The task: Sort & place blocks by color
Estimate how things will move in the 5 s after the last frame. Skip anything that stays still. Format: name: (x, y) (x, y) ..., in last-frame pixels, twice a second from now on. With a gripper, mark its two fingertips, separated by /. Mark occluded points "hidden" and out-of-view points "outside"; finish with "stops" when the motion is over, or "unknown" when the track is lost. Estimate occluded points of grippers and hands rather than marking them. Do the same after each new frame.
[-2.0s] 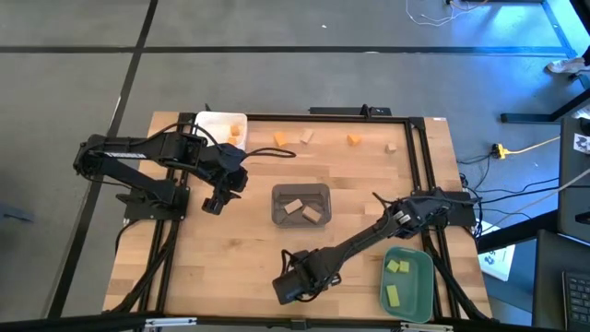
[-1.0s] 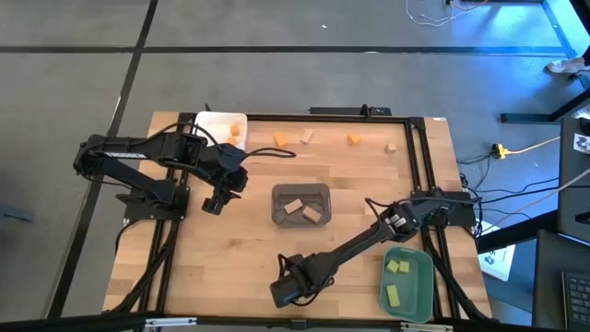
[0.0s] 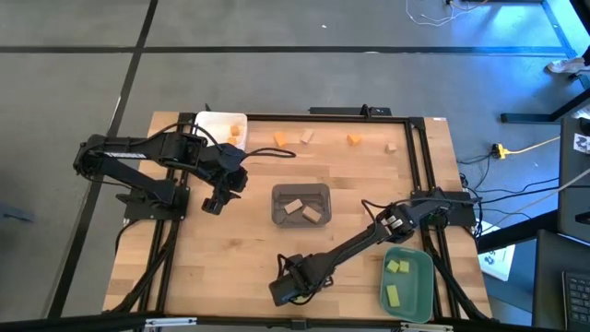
yellow-green cube: (301, 296) (301, 296) (301, 296) (301, 296) hidden hidden hidden hidden (409, 279) stops
robot's left gripper: (245, 187)/(241, 197) (245, 187)/(241, 197) (245, 187)/(241, 197) (242, 202)/(236, 211) (242, 204)/(235, 213) (242, 203)/(235, 212) (247, 200)/(241, 209) (255, 191)/(251, 201) (256, 184)/(253, 194) (262, 157)/(264, 167) (278, 132)/(284, 136)
robot's right gripper: (294, 294)/(304, 291) (293, 293)/(304, 290) (293, 294)/(304, 292) (295, 295)/(303, 294) (312, 288)/(320, 286) (344, 286)/(352, 284) (396, 294)/(406, 292) (401, 283)/(409, 280) (401, 279)/(411, 274) (382, 268)/(392, 264) (375, 209)/(385, 205)

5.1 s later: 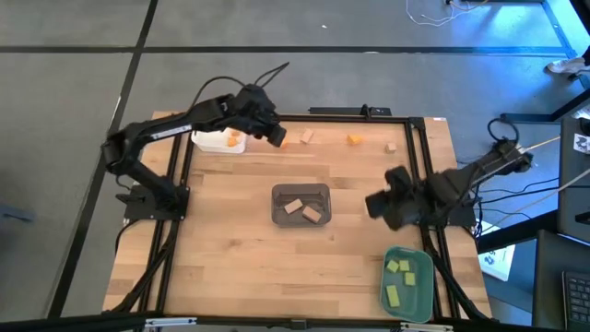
robot's left gripper: (279, 132)/(285, 135) (277, 131)/(284, 132) (272, 124)/(278, 125) (271, 121)/(278, 119) (268, 105)/(276, 105) (273, 125)/(281, 126) (276, 126)/(285, 126) (276, 136)/(288, 133) (277, 143)/(288, 139) (276, 139)/(287, 134) (276, 136)/(287, 131)
robot's right gripper: (374, 197)/(383, 194) (347, 158)/(355, 153) (342, 134)/(350, 130) (338, 133)/(346, 129) stops

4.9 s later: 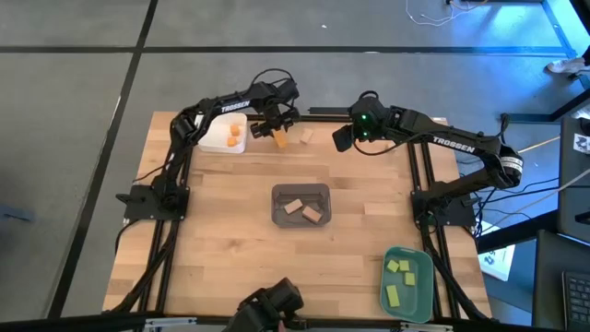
long orange block: (280, 138) (281, 138) (281, 140) (287, 138) (289, 137) (285, 139) (283, 139) (282, 137) (272, 128) (248, 123) (222, 125)
robot's left gripper: (276, 136)/(287, 131) (277, 136)/(287, 131) (278, 145)/(288, 138) (284, 135)/(294, 130) (286, 137)/(293, 133) (280, 141)/(286, 140) (279, 140)/(285, 140) (278, 137)/(284, 139) (276, 129)/(281, 131) (249, 122)/(254, 125) (223, 123)/(229, 125)
robot's right gripper: (337, 132)/(345, 128) (337, 133)/(345, 128) (338, 133)/(345, 128) (338, 133)/(345, 128) (338, 133)/(345, 128) (338, 133)/(345, 128) (338, 133)/(345, 128) (338, 133)/(345, 128) (337, 132)/(345, 128) (332, 136)/(339, 130) (322, 146)/(324, 138)

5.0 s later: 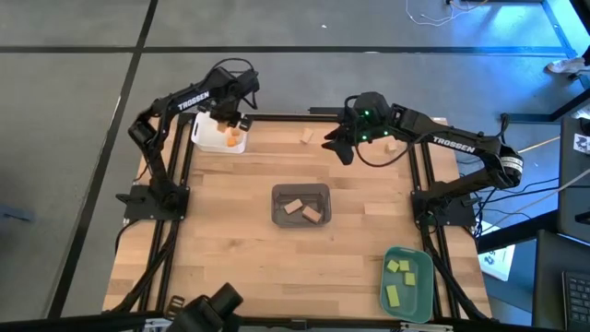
long orange block: (222, 125) (218, 138) stops
robot's left gripper: (223, 123)/(229, 125) (217, 136)/(224, 139) (215, 134)/(220, 138) (219, 130)/(225, 135) (220, 130)/(225, 134) (220, 132)/(226, 137) (241, 121)/(248, 125) (268, 122)/(274, 125) stops
robot's right gripper: (322, 146)/(324, 138) (321, 144)/(324, 136) (320, 143)/(323, 135) (320, 143)/(323, 135) (320, 143)/(323, 135) (320, 143)/(322, 135) (322, 131)/(327, 125) (343, 128)/(350, 125) (350, 132)/(356, 126) (353, 139)/(358, 132) (355, 141)/(359, 135)

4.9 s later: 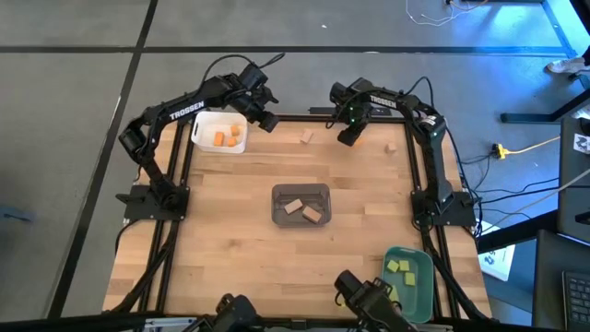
orange cube: (354, 139) (354, 139) (354, 139) (356, 142) (354, 142) (352, 146) (350, 150) (348, 153) (348, 152) (347, 151) hidden
robot's right gripper: (354, 141)/(358, 134) (352, 136)/(357, 130) (352, 142)/(356, 136) (353, 143)/(357, 136) (354, 141)/(357, 136) (351, 139)/(351, 139) (342, 148)/(342, 148) (339, 152)/(340, 150) (344, 154)/(346, 149) stops

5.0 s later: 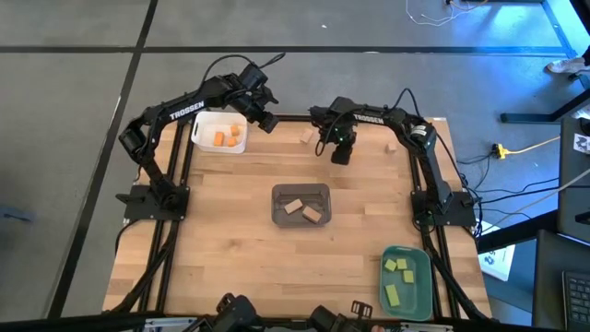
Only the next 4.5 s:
robot's right gripper: (348, 154)/(350, 149) (345, 153)/(347, 148) (346, 151)/(348, 146) (346, 149)/(347, 145) (344, 152)/(346, 144) (346, 151)/(349, 142) (346, 151)/(349, 142) (351, 157)/(352, 150) (339, 151)/(340, 145) (318, 137)/(319, 132)

